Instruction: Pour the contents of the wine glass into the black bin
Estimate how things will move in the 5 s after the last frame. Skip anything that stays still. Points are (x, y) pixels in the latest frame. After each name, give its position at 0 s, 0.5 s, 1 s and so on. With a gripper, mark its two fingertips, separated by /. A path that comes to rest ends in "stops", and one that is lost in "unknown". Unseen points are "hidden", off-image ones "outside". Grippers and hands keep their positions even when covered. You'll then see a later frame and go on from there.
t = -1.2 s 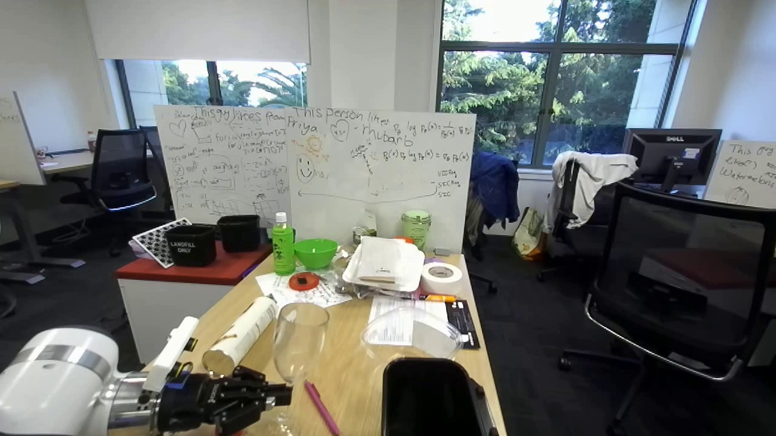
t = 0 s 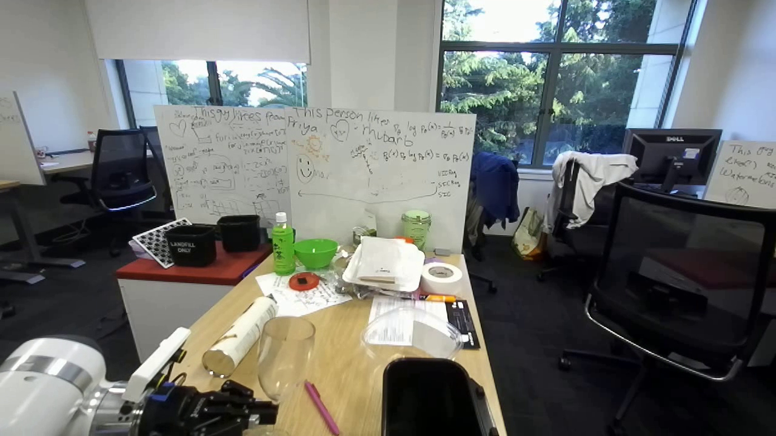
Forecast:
clear wine glass: (280, 379) (277, 381) (274, 383) (273, 383) (252, 388) stops
gripper: (277, 411)/(276, 417) (272, 416)/(270, 422) (271, 415)/(269, 421) (272, 413)/(269, 422) (271, 404)/(262, 431) (271, 404)/(261, 432) (263, 384)/(248, 422) (257, 374)/(244, 411) (256, 382)/(246, 421) (254, 384)/(246, 423) (238, 388)/(235, 426)

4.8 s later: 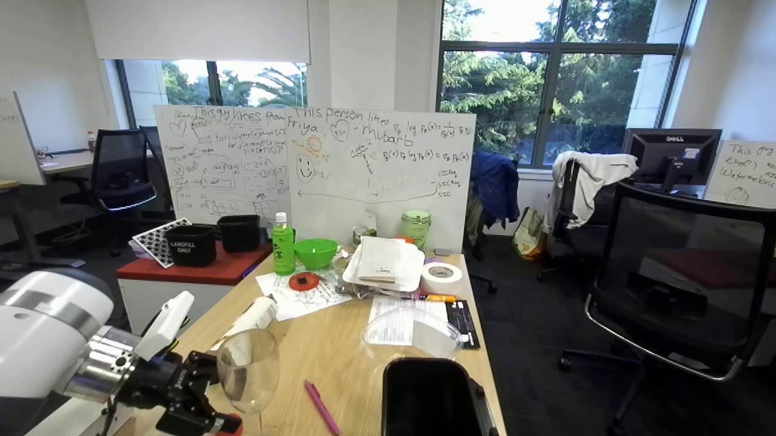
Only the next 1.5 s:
gripper: (243, 387)/(238, 425) (233, 390)/(229, 428) (205, 382)/(203, 421) (169, 360)/(175, 399)

